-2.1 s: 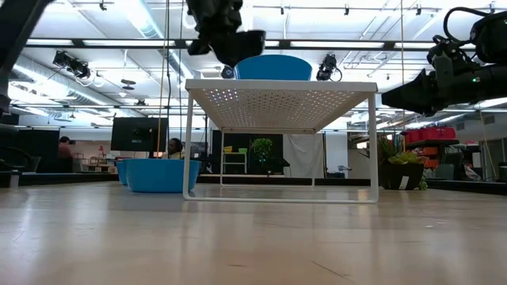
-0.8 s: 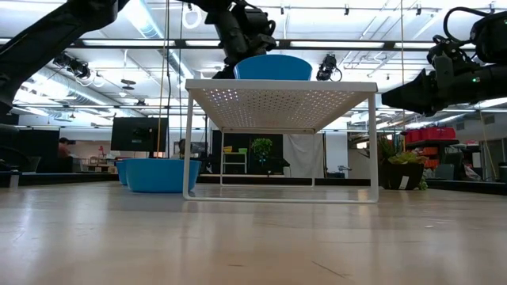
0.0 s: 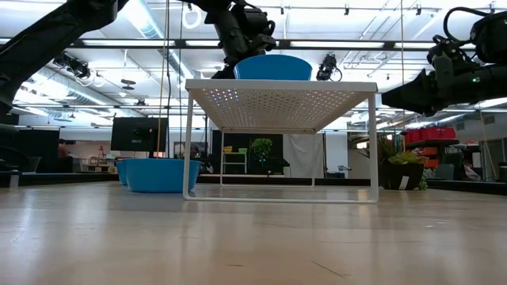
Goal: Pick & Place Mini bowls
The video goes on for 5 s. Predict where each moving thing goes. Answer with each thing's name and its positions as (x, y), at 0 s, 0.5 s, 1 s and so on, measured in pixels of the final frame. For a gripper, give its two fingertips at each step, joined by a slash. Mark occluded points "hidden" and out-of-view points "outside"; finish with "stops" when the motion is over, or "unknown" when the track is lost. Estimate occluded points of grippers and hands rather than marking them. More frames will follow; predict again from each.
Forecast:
robot's left gripper: (250, 96)/(257, 92) (249, 88)/(259, 80) (234, 78)/(241, 69) (228, 76)/(234, 68) (204, 66)/(208, 59) (168, 88)/(175, 83) (159, 94)/(170, 91) (161, 99)/(176, 97) (140, 131)/(157, 131) (134, 165)/(152, 164) (128, 181)/(146, 181)

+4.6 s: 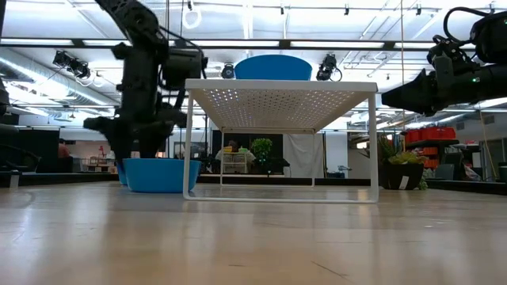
blue mini bowl: (162, 176) (162, 176) (158, 167) (134, 125) (110, 83) (121, 33) (136, 9) (144, 17) (191, 20) (223, 27) (244, 35)
robot's left gripper: (128, 173)/(146, 172) (131, 181)/(148, 180) (139, 174)/(142, 173) (114, 138)/(115, 138) (84, 103)/(84, 103) (114, 50)/(114, 50) (130, 37)/(130, 37) (136, 43)/(136, 43) (179, 44)/(179, 44) (207, 47)/(207, 47) (224, 51)/(224, 51)

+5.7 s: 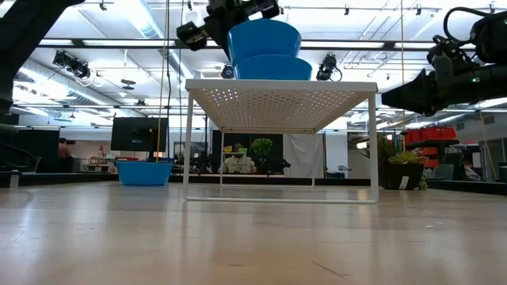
blue mini bowl: (273, 74) (281, 78) (284, 78) stops
blue mini bowl: (264, 47) (280, 58) (284, 68) (286, 74) stops
robot's left gripper: (233, 60)/(233, 60) (248, 72)/(249, 72) (252, 71)/(255, 69) (245, 70)/(261, 62) (241, 55)/(255, 46) (217, 50)/(226, 43) (213, 41)/(221, 32) (195, 68)/(201, 61) (163, 99)/(170, 96) (159, 113)/(167, 111) (146, 131)/(155, 130)

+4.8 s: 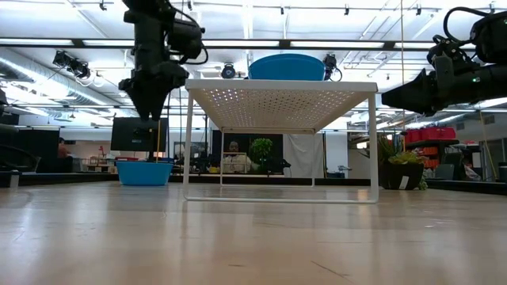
blue mini bowl: (144, 173) (144, 173) (144, 173) (144, 173) (141, 173) (132, 173) (124, 153) (128, 110) (132, 74) (127, 52) (162, 49)
robot's left gripper: (147, 122)/(157, 120) (148, 146)/(158, 144) (151, 161)/(160, 160) (142, 171)/(151, 170) (144, 171)/(147, 171) (146, 170)/(146, 170) (138, 147)/(138, 147) (139, 103)/(139, 103) (138, 61)/(138, 61) (129, 29)/(129, 29) (164, 31)/(164, 31)

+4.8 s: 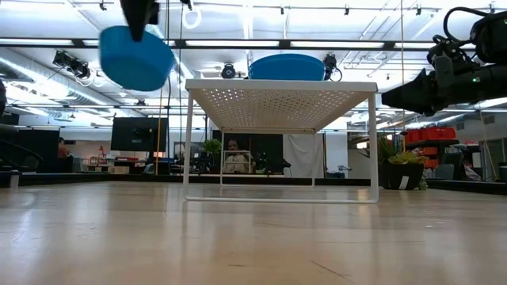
blue mini bowl: (286, 78) (286, 78) (286, 78) (286, 78) (286, 78) (284, 78) (283, 78) (282, 78) (277, 75) stops
blue mini bowl: (286, 74) (286, 74) (286, 74) (286, 74) (286, 74) (284, 74) (283, 74) (282, 74) (277, 71) stops
blue mini bowl: (137, 58) (200, 36) (239, 32) (266, 47) (286, 60) (284, 70) (283, 70) (282, 70) (277, 67) stops
robot's left gripper: (138, 41)/(138, 41) (201, 14)/(201, 14) (238, 9)/(238, 9) (274, 18)/(274, 18) (282, 51)/(282, 51) (276, 55)/(275, 52) (272, 47)/(271, 39) (285, 56)/(286, 51) (266, 82)/(265, 76) (263, 55)/(263, 48) (227, 50)/(225, 41)

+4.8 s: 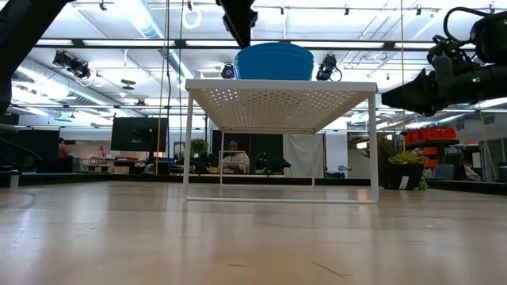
robot's left gripper: (246, 51)/(245, 43) (180, 76)/(178, 71) (142, 130)/(143, 129) (144, 153)/(146, 151) (142, 140)/(143, 136) (145, 96)/(145, 89) (142, 81)/(142, 72) stops

